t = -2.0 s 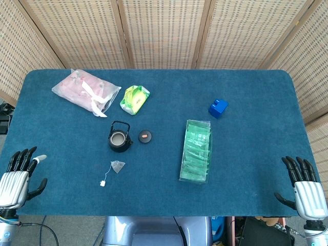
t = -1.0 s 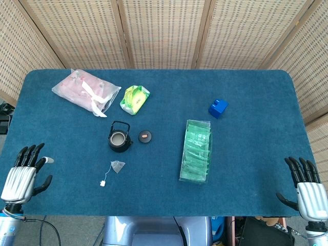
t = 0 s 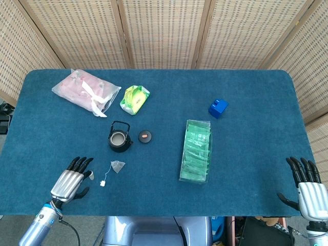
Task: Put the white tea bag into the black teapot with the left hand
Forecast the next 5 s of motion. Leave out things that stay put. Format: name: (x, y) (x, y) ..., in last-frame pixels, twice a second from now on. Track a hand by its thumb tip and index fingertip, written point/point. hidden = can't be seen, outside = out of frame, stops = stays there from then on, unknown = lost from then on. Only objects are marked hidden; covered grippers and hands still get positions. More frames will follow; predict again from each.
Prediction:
left robot hand: (88, 188)/(92, 179) (96, 187)/(99, 179) (102, 186)/(104, 180) (103, 186)/(105, 180) (103, 186)/(104, 181) (102, 186)/(104, 181) (103, 186)/(104, 182) (103, 186)/(104, 183) (104, 185)/(104, 183) (105, 181)/(106, 180) (107, 178)/(108, 177)
right robot hand: (278, 194)/(287, 159) (281, 195)/(290, 159) (283, 196)/(293, 161) (284, 196)/(295, 161) (285, 196)/(296, 161) (286, 197)/(297, 162) (287, 197)/(298, 162) stops

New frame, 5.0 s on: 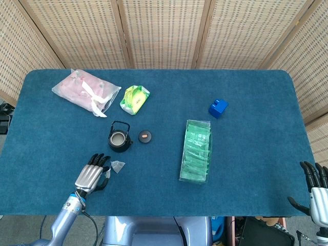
white tea bag: (117, 167) (117, 166) (115, 166) (122, 153) (119, 143) (118, 140) stops
left robot hand: (107, 178)/(108, 177) (105, 168)/(106, 166) (108, 152)/(109, 150) (110, 141)/(111, 139) (108, 131)/(109, 129) (106, 128)/(107, 126) (99, 134)/(100, 132) (95, 152)/(96, 150) (93, 164)/(97, 159) (94, 162)/(100, 151) (93, 156)/(100, 145)

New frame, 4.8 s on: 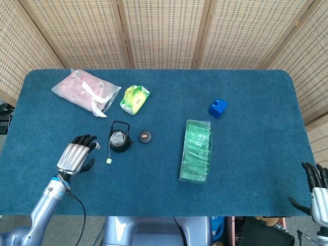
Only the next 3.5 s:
left robot hand: (93, 159)/(99, 148) (92, 151)/(100, 141) (99, 151)/(110, 140) (104, 152)/(113, 140) (108, 152)/(116, 140) (107, 148)/(116, 135) (86, 148)/(93, 130) (59, 162)/(62, 140)
right robot hand: (289, 198)/(302, 163) (289, 198)/(301, 163) (289, 198)/(302, 164) (290, 199)/(303, 164) (291, 199)/(304, 165) (290, 199)/(303, 164) (285, 195)/(296, 160) (277, 193)/(285, 157)

